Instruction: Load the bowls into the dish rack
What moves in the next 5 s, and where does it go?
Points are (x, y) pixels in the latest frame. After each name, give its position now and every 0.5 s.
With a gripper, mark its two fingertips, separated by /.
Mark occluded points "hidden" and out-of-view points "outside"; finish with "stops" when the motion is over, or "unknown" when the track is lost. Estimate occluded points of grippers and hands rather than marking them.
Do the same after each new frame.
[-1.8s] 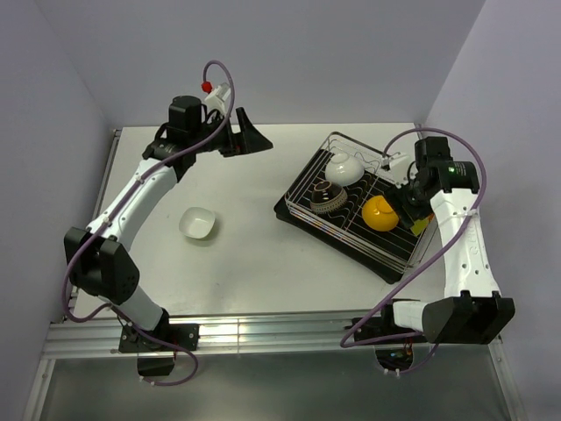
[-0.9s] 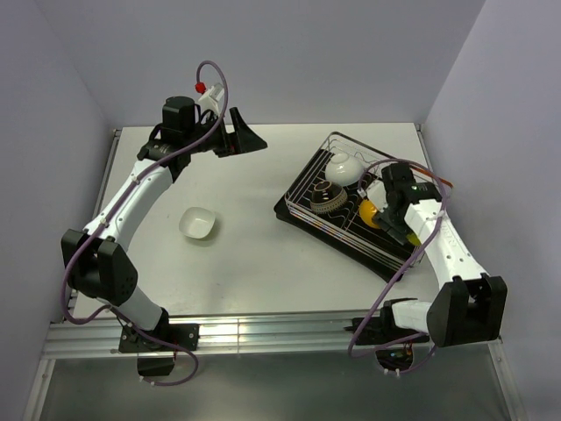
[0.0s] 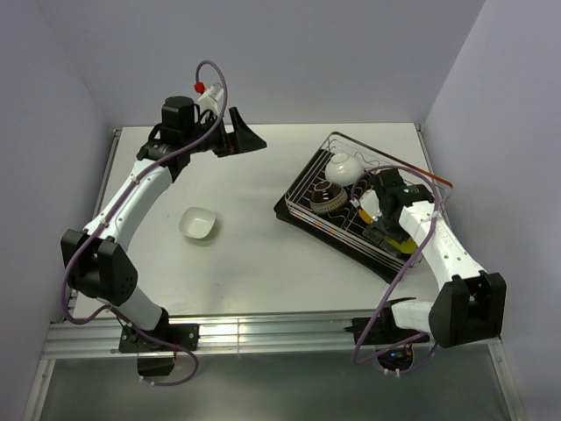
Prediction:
round lime-green bowl: (400, 239) (395, 241) (395, 241) (396, 242) (397, 244) (396, 247) stops
robot's left gripper: (248, 148)/(266, 144) (248, 148)/(266, 144) (248, 147)/(265, 144) (246, 146)/(263, 142) (246, 147)/(263, 143) (246, 147)/(263, 143) (246, 147)/(262, 143) (246, 148)/(263, 143) (246, 148)/(263, 144) (239, 151)/(257, 148) (218, 159)/(238, 156)
robot's right gripper: (399, 252)/(417, 228) (393, 243)/(412, 219) (391, 190)/(398, 186) (383, 202)/(387, 200) (377, 210)/(381, 207) (390, 203)/(395, 201) (386, 201)/(390, 199) (383, 205)/(388, 203) (405, 178)/(411, 176) (411, 190)/(417, 188) (408, 196)/(414, 194)

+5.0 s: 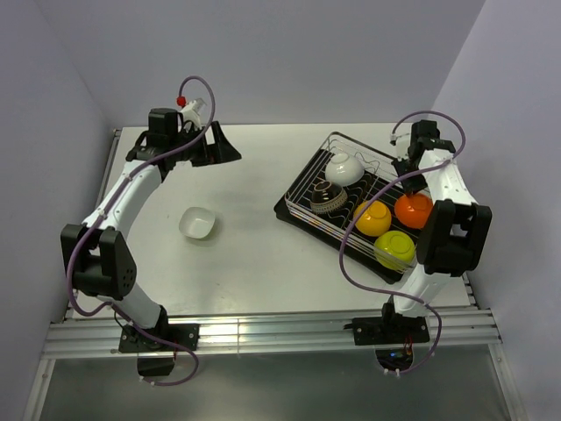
square green bowl with white interior: (197, 223) (197, 223) (197, 223) (197, 223) (220, 196) (246, 163) (273, 132) (280, 137) (292, 144) (330, 155) (368, 167)
robot's left gripper: (220, 159)/(240, 156) (185, 178)/(208, 177) (175, 203)/(196, 205) (180, 217)/(188, 218) (201, 188)/(201, 188) (242, 123)/(242, 123) (264, 134)/(264, 134) (276, 142)/(276, 142) (277, 144)/(277, 144) (270, 149)/(282, 145) (258, 150)/(276, 144)
robot's right gripper: (408, 195)/(414, 193) (407, 200)/(413, 198) (401, 201)/(425, 194) (392, 158)/(421, 152) (369, 150)/(391, 149) (332, 147)/(350, 145) (295, 144)/(308, 145) (286, 144)/(299, 149) (289, 146)/(297, 149) (299, 155)/(308, 153) (366, 173)/(380, 161)

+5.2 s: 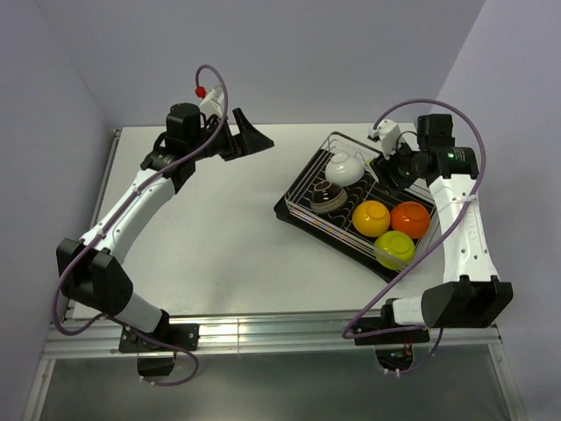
square green bowl with white interior: (380, 172) (385, 176) (388, 178) hidden hidden hidden (385, 191) stops
robot's left gripper: (254, 148)/(273, 142) (250, 147)/(268, 140) (248, 145)/(267, 139) (248, 143)/(266, 137) (248, 144)/(266, 137) (248, 144)/(266, 137) (248, 144)/(266, 137) (246, 144)/(265, 138) (207, 141)/(229, 136) (177, 179)/(202, 177) (162, 181)/(191, 183)
robot's right gripper: (381, 186)/(394, 172) (393, 196)/(403, 179) (396, 188)/(404, 172) (394, 192)/(402, 176) (393, 194)/(400, 178) (391, 196)/(398, 180) (387, 201)/(397, 178) (393, 157)/(406, 142) (376, 159)/(396, 154) (366, 185)/(391, 184) (367, 196)/(393, 194)

